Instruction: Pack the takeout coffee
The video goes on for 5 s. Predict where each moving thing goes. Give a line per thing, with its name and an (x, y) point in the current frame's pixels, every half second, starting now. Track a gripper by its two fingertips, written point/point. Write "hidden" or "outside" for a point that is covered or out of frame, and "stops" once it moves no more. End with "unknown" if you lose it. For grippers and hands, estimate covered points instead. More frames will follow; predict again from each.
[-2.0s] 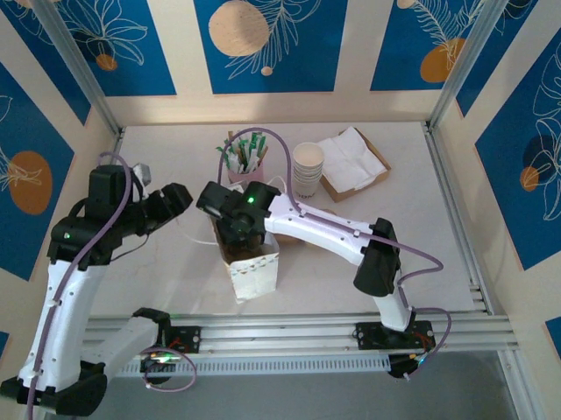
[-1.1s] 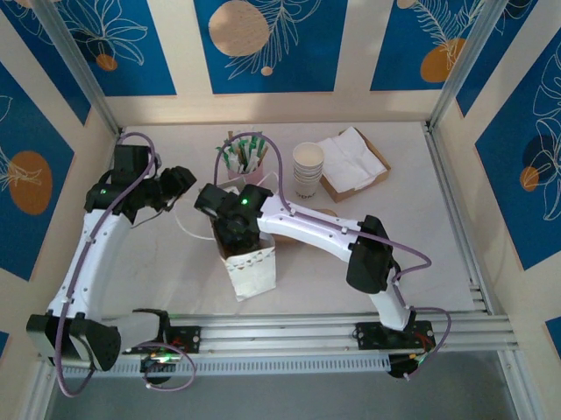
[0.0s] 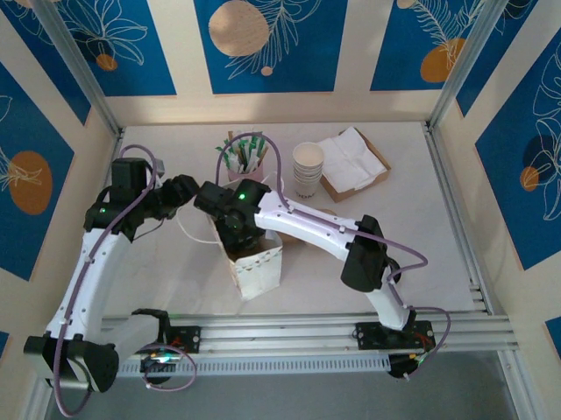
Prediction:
robot's left gripper: (186, 199)/(197, 187) (187, 203)/(198, 192) (186, 206)/(198, 194) (181, 211)/(196, 197) (177, 214)/(193, 201) (177, 222)/(192, 209) (176, 228)/(191, 216) (175, 236)/(190, 223) (176, 237)/(190, 226) (177, 238)/(190, 227) (175, 227)/(191, 213)
robot's right gripper: (232, 239)/(249, 232) (231, 243)/(248, 236) (233, 246)/(250, 239) (234, 245)/(251, 238) (236, 250)/(254, 243) (237, 252)/(254, 246) (236, 254)/(254, 248) (228, 250)/(255, 241) (221, 238)/(252, 228) (218, 220)/(250, 212) (225, 190)/(259, 185)

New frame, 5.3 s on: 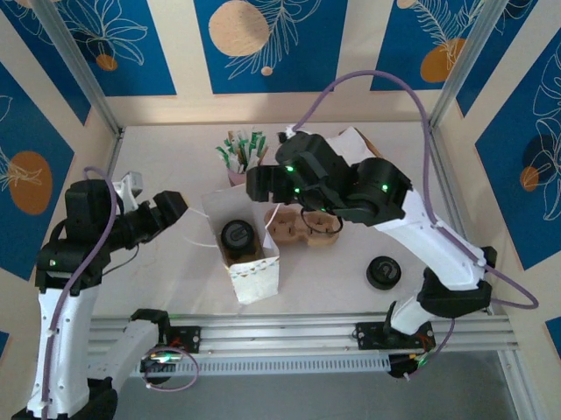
white wrapped straw: (247, 158) (247, 158) (247, 158) (247, 158) (247, 158) (247, 158) (248, 159) (249, 155) (268, 135) (281, 172) (268, 222)
robot's left gripper: (170, 216)/(187, 202) (166, 211)/(183, 197) (161, 199)/(175, 189) (172, 177)/(182, 170) (176, 172)/(188, 164) (175, 172)/(187, 164) (175, 173)/(188, 164) (175, 173)/(188, 164) (176, 170)/(190, 161) (195, 170)/(210, 162) (178, 168)/(196, 160)
robot's right gripper: (253, 180)/(287, 177) (333, 171)/(362, 180) (314, 147)/(327, 151) (266, 133)/(272, 133) (246, 148)/(254, 146) (249, 149)/(257, 146) (252, 153)/(254, 152) (254, 150)/(254, 149) (281, 115)/(282, 115) (313, 162)/(314, 161) (289, 208)/(289, 207)

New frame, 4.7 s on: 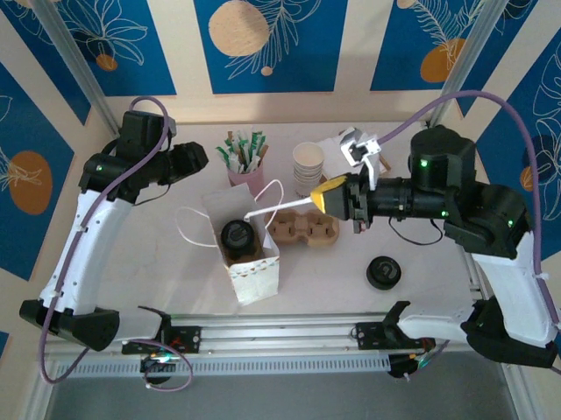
white wrapped straw: (282, 207) (256, 235) hidden hidden hidden hidden hidden hidden hidden hidden hidden
robot's left gripper: (188, 165)/(203, 158) (163, 180)/(185, 171) (158, 210)/(179, 199) (165, 205)/(187, 195) (144, 188)/(178, 171) (153, 205)/(186, 189) (153, 228)/(184, 209) (159, 232)/(186, 213) (160, 233)/(187, 213) (160, 232)/(186, 212) (157, 228)/(182, 209)
robot's right gripper: (311, 195)/(312, 194) (271, 219)/(271, 218) (253, 229)/(258, 217) (328, 136)/(346, 135) (355, 133)/(374, 140) (345, 130)/(364, 137) (336, 148)/(355, 152) (338, 156)/(354, 159) (334, 159)/(350, 161) (338, 163)/(347, 163) (349, 155)/(350, 155)

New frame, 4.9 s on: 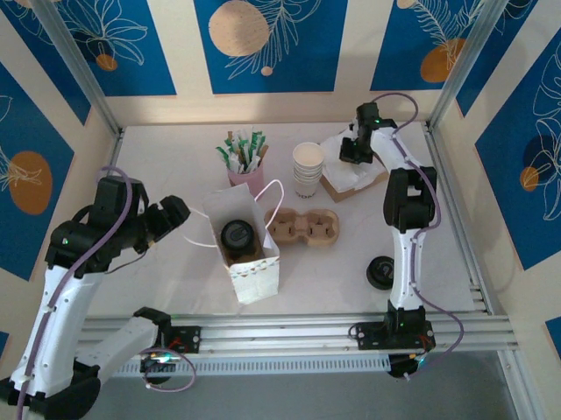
white napkin: (352, 159) (368, 139) (378, 130) (343, 157) (252, 174) (209, 205) (229, 220) (239, 225) (243, 233) stops
robot's left gripper: (158, 231)/(184, 212) (153, 208)/(178, 190) (148, 198)/(174, 180) (170, 203)/(190, 190) (159, 235)/(178, 223) (173, 239)/(184, 232) (186, 229)/(186, 229) (185, 228)/(185, 228) (184, 229)/(185, 229) (184, 229)/(184, 229) (168, 216)/(197, 205)
robot's right gripper: (346, 160)/(346, 160) (377, 123)/(378, 124) (379, 134)/(380, 134) (367, 171)/(367, 171) (250, 179)/(251, 179) (215, 211)/(215, 212) (238, 222)/(239, 222) (246, 224)/(247, 224) (243, 239)/(244, 238) (242, 241)/(251, 238) (217, 214)/(244, 208)

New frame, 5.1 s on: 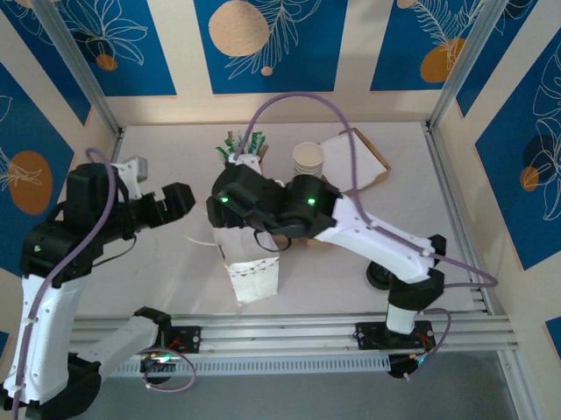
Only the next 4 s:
robot's left gripper: (160, 206)/(192, 195) (98, 152)/(140, 134) (111, 191)/(146, 176) (132, 220)/(162, 207) (149, 211)/(179, 202) (155, 207)/(185, 203) (163, 195)/(193, 194) (171, 200)/(200, 202) (166, 198)/(196, 199)
robot's right gripper: (216, 207)/(245, 201) (286, 167)/(322, 160) (374, 164)/(410, 169) (372, 207)/(403, 212) (364, 231)/(394, 233) (363, 224)/(393, 227) (358, 211)/(387, 212) (352, 196)/(379, 194) (352, 194)/(380, 192)

